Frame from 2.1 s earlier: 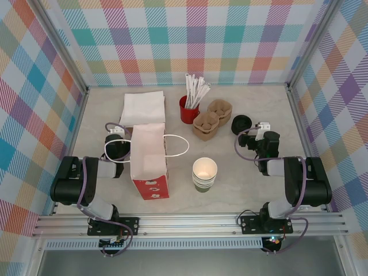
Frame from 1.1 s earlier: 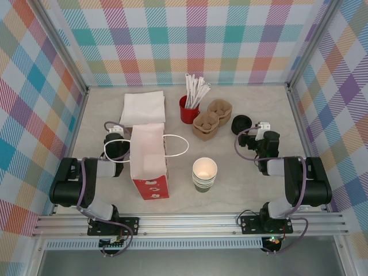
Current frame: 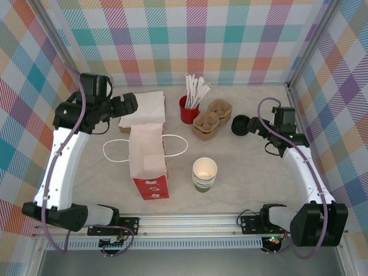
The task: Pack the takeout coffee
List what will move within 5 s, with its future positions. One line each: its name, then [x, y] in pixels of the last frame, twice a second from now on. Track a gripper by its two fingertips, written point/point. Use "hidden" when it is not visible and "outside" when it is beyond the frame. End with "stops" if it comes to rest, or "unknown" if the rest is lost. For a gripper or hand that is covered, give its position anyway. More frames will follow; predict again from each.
red paper bag: [148, 160] [148, 160] [149, 160] [152, 159] [158, 156] [143, 136] [110, 112] [98, 108] [96, 113] [100, 116] [99, 119]
robot's left gripper: [108, 107]/[131, 102] [117, 130]/[141, 129] [125, 135]/[144, 134] [132, 136]/[140, 136] [138, 130]/[138, 130] [120, 108]/[120, 108] [87, 84]/[87, 84] [67, 84]/[67, 84] [72, 90]/[72, 90] [79, 95]/[79, 95] [75, 96]/[83, 94]
robot's right gripper: [253, 124]/[273, 131] [253, 127]/[273, 135] [251, 128]/[270, 135] stops

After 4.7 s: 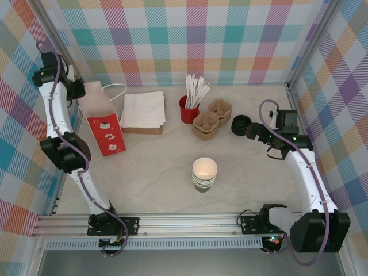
stack of paper cups: [204, 177] [204, 177] [204, 177] [204, 177] [204, 177] [204, 177] [204, 177] [204, 177] [204, 174] [202, 167] [192, 146]
green paper cup: [205, 170] [205, 170] [205, 170] [205, 170] [205, 170] [205, 170] [205, 170] [205, 170] [204, 168] [201, 160] [191, 140]
robot's left gripper: [79, 95]/[80, 95] [71, 96]/[83, 92] [64, 89]/[83, 82] [76, 88]/[94, 79] [112, 90]/[131, 85] [158, 113]/[175, 113] [184, 152]/[196, 154] [192, 162]/[200, 164] [193, 164]/[197, 164] [191, 156]/[192, 156] [180, 133]/[181, 133]
robot's right gripper: [251, 130]/[271, 136] [251, 130]/[271, 136] [251, 130]/[271, 136] [251, 131]/[271, 138] [249, 133]/[269, 139] [247, 132]/[266, 139] [247, 133]/[266, 140] stops

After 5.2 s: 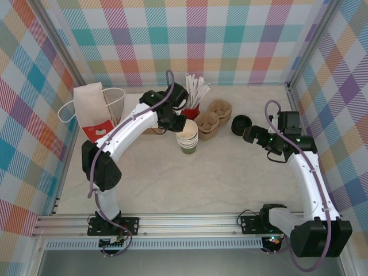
green paper cup: [187, 132] [187, 127] [187, 127] [186, 126] [185, 119] [180, 117] [188, 157] [193, 163] [195, 166] stops
robot's left gripper: [178, 128]/[178, 129] [175, 121]/[179, 122] [175, 121]/[179, 122] [177, 121]/[178, 121] [176, 113]/[177, 113] [167, 110]/[168, 110] [178, 153]/[178, 153] [185, 158]/[185, 158] [185, 161]/[189, 162] [174, 149]/[189, 152] [158, 140]/[177, 144]
robot's right gripper: [247, 135]/[266, 143] [247, 137]/[266, 144] [246, 137]/[266, 145] [246, 137]/[266, 145] [247, 137]/[266, 145] [247, 138]/[266, 146] [246, 138]/[265, 146] [246, 141]/[265, 149] [246, 142]/[265, 150] [246, 136]/[265, 142] [246, 125]/[258, 128]

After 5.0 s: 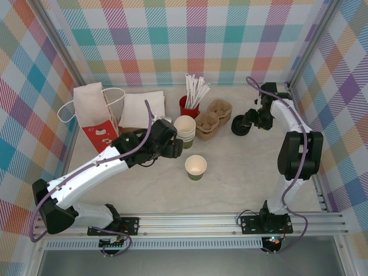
black cup lid: [241, 124] [241, 124] [241, 124] [241, 124] [239, 121] [231, 122] [222, 126] [215, 128] [208, 131] hidden hidden
robot's left gripper: [157, 141]/[177, 144] [154, 142]/[175, 145] [154, 142]/[175, 145] [154, 142]/[175, 145] [164, 140]/[186, 142] [193, 133]/[209, 133] [206, 129]/[219, 128] [209, 129]/[216, 129] [203, 131]/[207, 131] [194, 131]/[197, 133] [197, 136]/[200, 139]
robot's right gripper: [246, 125]/[258, 127] [247, 123]/[253, 125] [247, 125]/[252, 126] [248, 126]/[251, 127] [247, 122]/[250, 123] [237, 123]/[239, 124] [225, 125]/[228, 126] [219, 129]/[221, 129] [216, 129]/[220, 129] [216, 121]/[224, 125] [210, 122]/[217, 133]

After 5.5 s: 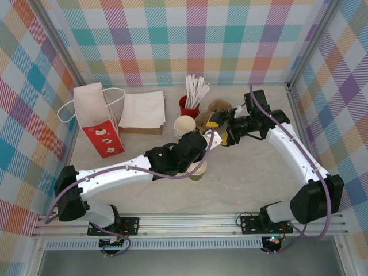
black cup lid: hidden hidden [202, 151] [205, 147] [207, 143] [207, 141] [206, 142] [205, 142] [204, 142] [198, 148] [198, 157]
robot's left gripper: [202, 134]/[204, 137] [203, 135]/[205, 139] [199, 136]/[206, 148] [177, 128]/[193, 144] [190, 135]/[204, 148] [197, 135]/[208, 146] [199, 135]/[209, 144] [199, 136]/[208, 143] [199, 136]/[207, 144] [190, 144]/[200, 152] [193, 153]/[202, 163]
robot's right gripper: [207, 125]/[213, 139] [207, 130]/[209, 135] [206, 132]/[209, 136] [207, 133]/[209, 135] [207, 133]/[209, 135] [206, 133]/[207, 135] [204, 135]/[205, 137] [203, 134]/[204, 136] [202, 135]/[205, 137] [210, 136]/[220, 141] [231, 148]/[252, 153]

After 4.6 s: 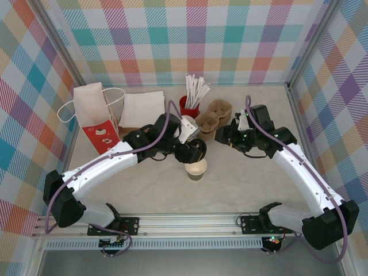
black cup lid: [197, 150] [198, 159] [197, 164] stops
robot's left gripper: [190, 145]/[200, 154] [193, 154]/[202, 164] [192, 158]/[200, 169] [192, 158]/[200, 169] [193, 158]/[201, 170] [192, 157]/[201, 172] [191, 154]/[203, 170] [185, 149]/[200, 157] [177, 158]/[192, 160] [177, 161]/[190, 162] [177, 163]/[190, 163]
robot's right gripper: [215, 137]/[227, 142] [231, 150]/[252, 155] [232, 153]/[253, 158] [231, 152]/[252, 157] [231, 152]/[252, 156] [230, 152]/[251, 157] [228, 152]/[249, 157] [215, 153]/[230, 156] [201, 165]/[215, 166] [200, 166]/[212, 168] [200, 167]/[211, 168]

